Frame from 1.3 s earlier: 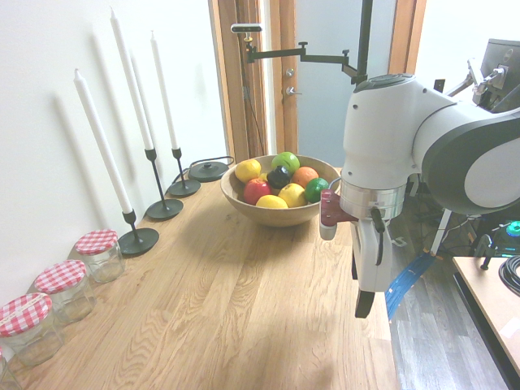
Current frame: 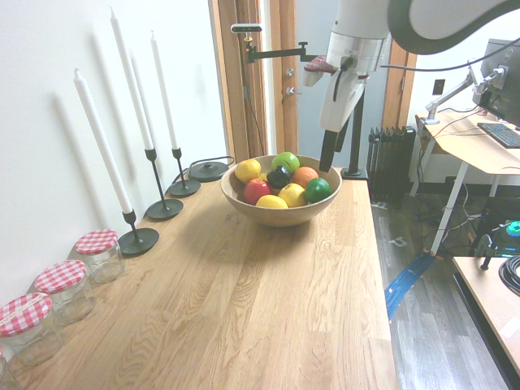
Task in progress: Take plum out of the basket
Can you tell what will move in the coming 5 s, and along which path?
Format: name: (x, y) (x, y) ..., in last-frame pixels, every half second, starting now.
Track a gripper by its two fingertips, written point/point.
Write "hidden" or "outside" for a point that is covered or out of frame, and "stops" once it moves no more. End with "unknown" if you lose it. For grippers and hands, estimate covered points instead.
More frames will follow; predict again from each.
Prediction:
dark plum: (279, 177) (279, 177) (279, 177) (278, 178) (278, 180) (278, 181) (277, 171) (276, 147) (275, 122) (256, 197) (232, 297)
green apple: (285, 164) (285, 164) (285, 164) (285, 165) (280, 166) (274, 167) (271, 168) (272, 168) (274, 168) hidden hidden
dark green lime: (318, 190) (318, 190) (318, 190) (317, 189) (319, 186) (322, 182) (323, 180) (323, 180) (323, 180) hidden hidden
yellow lemon: (271, 206) (271, 206) (271, 206) (271, 204) (277, 203) (284, 203) (288, 202) (288, 202) (288, 202) hidden hidden
gripper: (335, 150)/(325, 167) (311, 153)/(300, 168) (294, 151)/(284, 164) (290, 159)/(279, 172) (288, 167)/(277, 179) (285, 169)/(275, 182) (281, 174)/(273, 185) (273, 156)/(267, 163) (278, 104)/(272, 111) (249, 207)/(243, 223) (230, 283)/(222, 304)

